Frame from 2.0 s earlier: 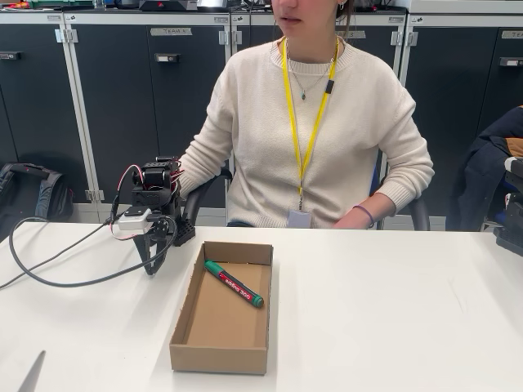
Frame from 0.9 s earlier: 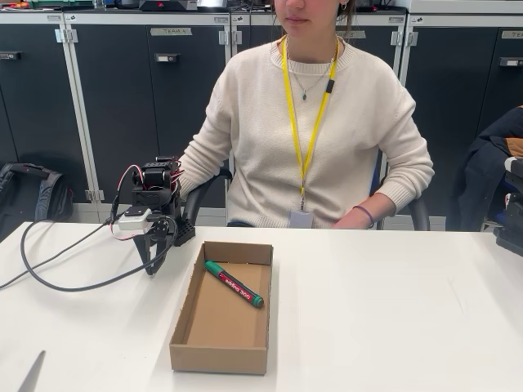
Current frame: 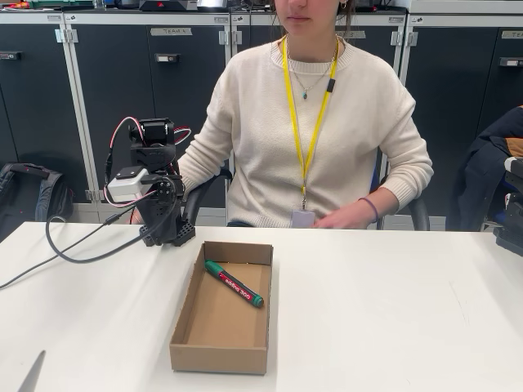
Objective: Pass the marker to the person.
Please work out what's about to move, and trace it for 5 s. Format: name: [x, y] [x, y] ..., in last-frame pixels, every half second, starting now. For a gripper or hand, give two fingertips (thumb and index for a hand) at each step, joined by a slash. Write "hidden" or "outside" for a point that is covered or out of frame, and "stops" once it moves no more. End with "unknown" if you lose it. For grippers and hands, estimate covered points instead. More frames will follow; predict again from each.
green-capped marker: [234, 284] [234, 284] [234, 284] [234, 284] [233, 285] [232, 286] [232, 268] [252, 240] [301, 246] [355, 212] [361, 202]
black camera cable: [95, 259] [166, 266] [183, 282] [187, 285] [189, 286] [190, 287] [188, 276] [211, 232] [231, 237] [259, 227] [264, 221]
hand on the left: outside [144, 220]/[136, 225] [137, 220]/[126, 225] [132, 220]/[118, 224] [132, 220]/[119, 224] [133, 220]/[121, 224] [136, 220]/[126, 224] stops
hand on the right: [317, 222]/[312, 228] [408, 157]/[407, 187] [441, 183]/[428, 214] [455, 206]/[433, 234] [437, 230]/[405, 254] [422, 243]/[384, 262] [416, 244]/[374, 259] [415, 245]/[372, 259] [413, 250]/[370, 265] [411, 260]/[368, 276] [414, 262]/[371, 275]
gripper: [161, 246]/[161, 246] [220, 249]/[220, 249] [224, 269]/[234, 266] [228, 282]/[241, 277] [227, 289]/[240, 284] [228, 291]/[234, 289] [228, 284]/[235, 281] [247, 246]/[255, 242] [306, 261]/[314, 256] [358, 214]/[362, 208] [362, 207]/[365, 201]

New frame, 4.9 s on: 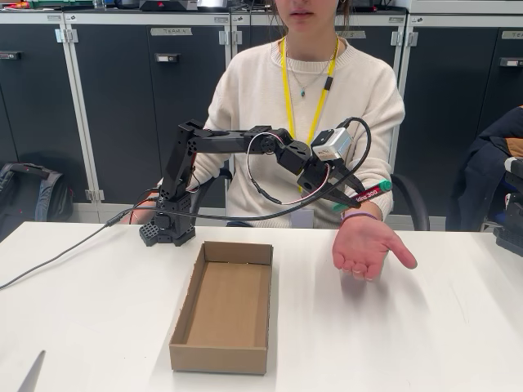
green-capped marker: [362, 196] [358, 226] [358, 233] [359, 238] [360, 244] [364, 237] [372, 210] [379, 183] [358, 124] [344, 97] [344, 98]
black camera cable: [263, 217] [268, 238] [270, 242] [269, 246] [268, 251] [266, 249] [261, 238] [256, 227] [251, 225] [246, 217] [212, 120]
hand on the left: [136, 220]/[127, 225] [133, 220]/[121, 224] [133, 220]/[120, 224] [133, 220]/[120, 224] [133, 220]/[120, 224] [133, 220]/[120, 224] [133, 220]/[119, 223] [132, 219]/[118, 223] [127, 206]/[115, 219] [123, 190]/[119, 200] [137, 133]/[136, 128]
hand on the right: [414, 265]/[371, 278] [413, 251]/[369, 265] [411, 252]/[364, 266] [409, 253]/[364, 266] [407, 254]/[364, 266] [406, 239]/[366, 252] [407, 201]/[371, 216] [408, 163]/[375, 180] [355, 126]/[349, 139] [326, 114]/[330, 128] [325, 113]/[326, 126]
gripper: [363, 205]/[366, 199] [358, 233]/[363, 228] [358, 240]/[363, 234] [357, 245]/[363, 237] [356, 249]/[365, 237] [353, 253]/[364, 241] [350, 233]/[360, 221] [341, 220]/[353, 207] [337, 216]/[349, 203] stops

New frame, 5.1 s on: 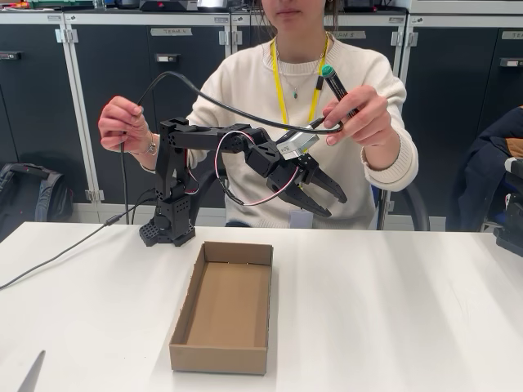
green-capped marker: [344, 98] [358, 88] [367, 89] [376, 89] [373, 102] [349, 143] [355, 142] [346, 134] [341, 141] [341, 141] [352, 126]
black camera cable: [204, 96] [219, 67] [248, 105] [277, 143] [307, 177] [329, 187] [332, 180] [327, 170] stops
hand on the left: [141, 119]/[140, 111] [160, 111]/[173, 100] [197, 134]/[209, 132] [234, 156]/[244, 165] [269, 181]/[279, 197] [256, 211]/[259, 220] [211, 224]/[199, 229] outside outside outside outside
hand on the right: [324, 112]/[326, 125] [328, 113]/[328, 102] [342, 99]/[339, 105] [356, 86]/[350, 107] [356, 92]/[349, 121] [330, 144]/[325, 155] [336, 141]/[329, 150] [326, 135]/[320, 145] [322, 146]/[317, 156] [322, 146]/[316, 155] [332, 127]/[324, 135]
gripper: [334, 217]/[347, 203] [335, 217]/[347, 204] [335, 217]/[347, 204] [335, 218]/[347, 205] [335, 218]/[347, 205] [333, 221]/[345, 208] [332, 223]/[345, 210] [332, 223]/[345, 210] [331, 225]/[344, 211] [329, 229]/[342, 216] [327, 230]/[341, 217]

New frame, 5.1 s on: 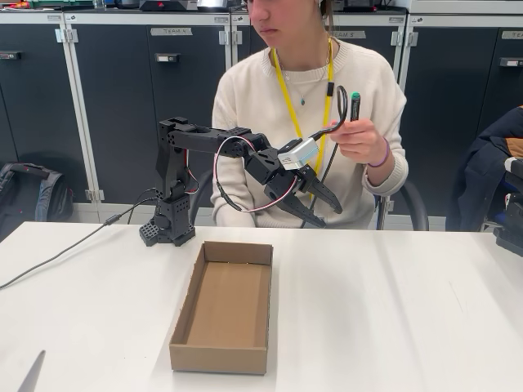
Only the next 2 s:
green-capped marker: [354, 122] [341, 163] [327, 203] [315, 223] hidden
black camera cable: [327, 169] [321, 155] [315, 140] stops
hand on the left: outside outside [301, 219]/[301, 229] [293, 223]/[291, 232] [283, 226]/[281, 234]
hand on the right: [333, 123]/[326, 131] [328, 161]/[323, 169] [323, 199]/[319, 208] [320, 216]/[316, 224] [321, 216]/[317, 226]

